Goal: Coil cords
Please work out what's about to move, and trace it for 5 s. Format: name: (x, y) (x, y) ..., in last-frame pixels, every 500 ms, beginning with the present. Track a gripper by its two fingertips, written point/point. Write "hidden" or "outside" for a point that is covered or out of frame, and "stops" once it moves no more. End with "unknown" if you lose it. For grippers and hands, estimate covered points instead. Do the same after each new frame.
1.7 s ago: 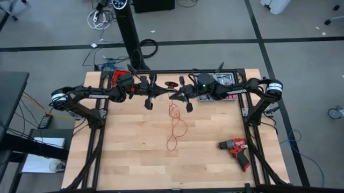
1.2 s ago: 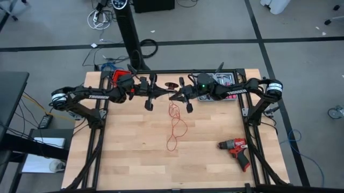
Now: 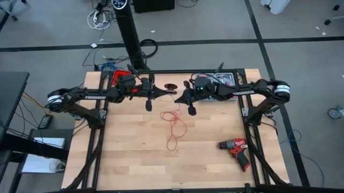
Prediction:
dark red spool: (170, 90) (167, 90) (168, 94) (169, 94) (169, 93) (170, 93) (173, 93) (183, 93) (186, 92) (187, 86) (188, 85)
robot's left gripper: (168, 93)/(168, 93) (164, 94)/(164, 94) (165, 98)/(165, 98) (165, 99)/(165, 99) (165, 96)/(165, 97) (165, 91)/(166, 97) (160, 93)/(161, 99) (170, 94)/(171, 100) (178, 94)/(179, 99) (184, 99)/(185, 104) (186, 98)/(187, 104)
robot's right gripper: (175, 103)/(175, 103) (177, 102)/(176, 99) (176, 97)/(176, 93) (173, 94)/(173, 91) (172, 92)/(172, 92) (173, 92)/(173, 92) (176, 91)/(176, 91) (188, 91)/(188, 90) (189, 90)/(189, 90) (191, 84)/(191, 84) (192, 82)/(192, 82)

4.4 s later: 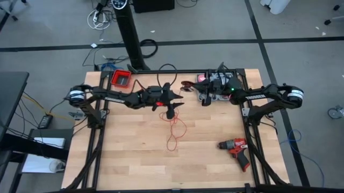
robot's left gripper: (183, 98)/(184, 103) (186, 99)/(187, 105) (178, 92)/(180, 98) (179, 91)/(181, 97) (181, 91)/(182, 98) (181, 91)/(182, 96) (182, 94)/(182, 94) (178, 94)/(178, 94) (180, 93)/(180, 93) stops
robot's right gripper: (191, 84)/(191, 84) (192, 82)/(192, 82) (196, 84)/(196, 84) (195, 86)/(195, 86) (192, 88)/(192, 88) (187, 89)/(187, 89) (186, 92)/(186, 89) (188, 95)/(188, 90) (180, 100)/(180, 96) (175, 104)/(174, 100) (173, 101)/(173, 100)

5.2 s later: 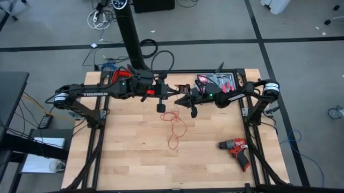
dark red spool: (182, 89) (173, 86) (174, 91) (177, 99) (178, 105) (178, 110) (180, 112) (183, 110) (185, 106) (187, 102) (186, 99)
red cord: (174, 121) (175, 121) (180, 117) (180, 119) (180, 120) (180, 121) (180, 122) (179, 122) (179, 121) stops
robot's left gripper: (180, 93)/(180, 93) (171, 90)/(171, 90) (171, 95)/(171, 95) (173, 101)/(173, 101) (175, 111)/(175, 111) (173, 115)/(173, 115) (176, 116)/(176, 116) (179, 115)/(179, 115) (181, 109)/(181, 109) (183, 105)/(183, 105) (184, 103)/(184, 103)
robot's right gripper: (175, 102)/(175, 102) (184, 106)/(184, 106) (186, 99)/(186, 99) (186, 102)/(186, 102) (186, 103)/(186, 103) (185, 103)/(185, 103) (177, 104)/(177, 104) (176, 106)/(176, 104) stops

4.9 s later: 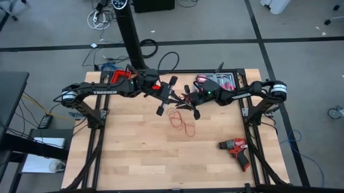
dark red spool: (187, 99) (185, 96) (180, 94) (176, 94) (177, 99) (177, 105) (180, 106) (182, 107) (182, 106) (183, 101) (183, 97)
red cord: (180, 119) (183, 121) (188, 117) (191, 113) (191, 111) (191, 108) (188, 111) (184, 114) (178, 114) (179, 115) (176, 115)
robot's left gripper: (184, 104)/(184, 104) (183, 100)/(183, 100) (178, 98)/(178, 98) (174, 98)/(174, 98) (173, 101)/(173, 102) (174, 109)/(174, 110) (173, 118)/(173, 118) (178, 119)/(178, 119) (179, 108)/(179, 108) (181, 102)/(181, 102) (182, 101)/(182, 101)
robot's right gripper: (176, 108)/(176, 106) (181, 112)/(181, 112) (188, 109)/(188, 109) (195, 107)/(195, 107) (194, 102)/(194, 102) (189, 101)/(189, 101) (177, 100)/(177, 100) (172, 107)/(172, 107) (176, 110)/(176, 110) (177, 108)/(177, 107) (177, 106)/(177, 105)

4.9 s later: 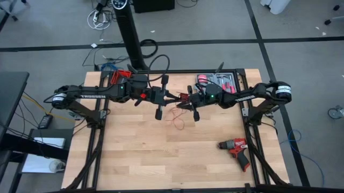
dark red spool: (183, 98) (183, 94) (183, 91) (183, 89) (183, 88) (181, 87) (178, 87) (175, 87) (172, 88) (170, 97) (174, 105)
red cord: (176, 115) (175, 115) (173, 114) (173, 115) (173, 115) (176, 113) (180, 111) (183, 109) stops
robot's left gripper: (182, 100)/(182, 100) (181, 99)/(181, 99) (181, 94)/(181, 94) (182, 93)/(182, 93) (182, 92)/(182, 92) (183, 91)/(183, 91) (178, 92)/(178, 92) (174, 92)/(174, 92) (170, 93)/(170, 93) (167, 101)/(167, 101) (172, 114)/(172, 114)
robot's right gripper: (177, 107)/(177, 106) (179, 103)/(179, 101) (179, 110)/(178, 106) (177, 104)/(178, 100) (177, 101)/(177, 97) (177, 99)/(177, 98) (183, 99)/(183, 99) (193, 94)/(193, 94) (194, 93)/(194, 92) (192, 93)/(192, 93) (187, 92)/(187, 92)

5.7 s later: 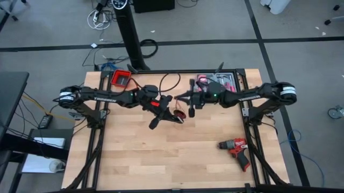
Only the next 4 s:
dark red spool: (179, 116) (180, 116) (180, 116) (180, 115) (182, 108) (182, 104) (181, 101) (175, 94) (162, 85)
red cord: (179, 110) (179, 115) (178, 120) (175, 126) (180, 121) (182, 119) (182, 118) (183, 116) (184, 112)
robot's left gripper: (175, 121)/(175, 121) (176, 122)/(176, 122) (176, 122)/(176, 122) (176, 120)/(176, 120) (180, 114)/(180, 114) (182, 109)/(182, 109) (182, 108)/(182, 108) (177, 100)/(177, 100) (163, 91)/(163, 91)
robot's right gripper: (174, 98)/(174, 98) (173, 101)/(173, 101) (175, 101)/(175, 100) (193, 103)/(193, 101) (184, 109)/(184, 107) (179, 111)/(179, 110) (178, 109)/(178, 108) (182, 107)/(182, 107) (192, 106)/(192, 106)

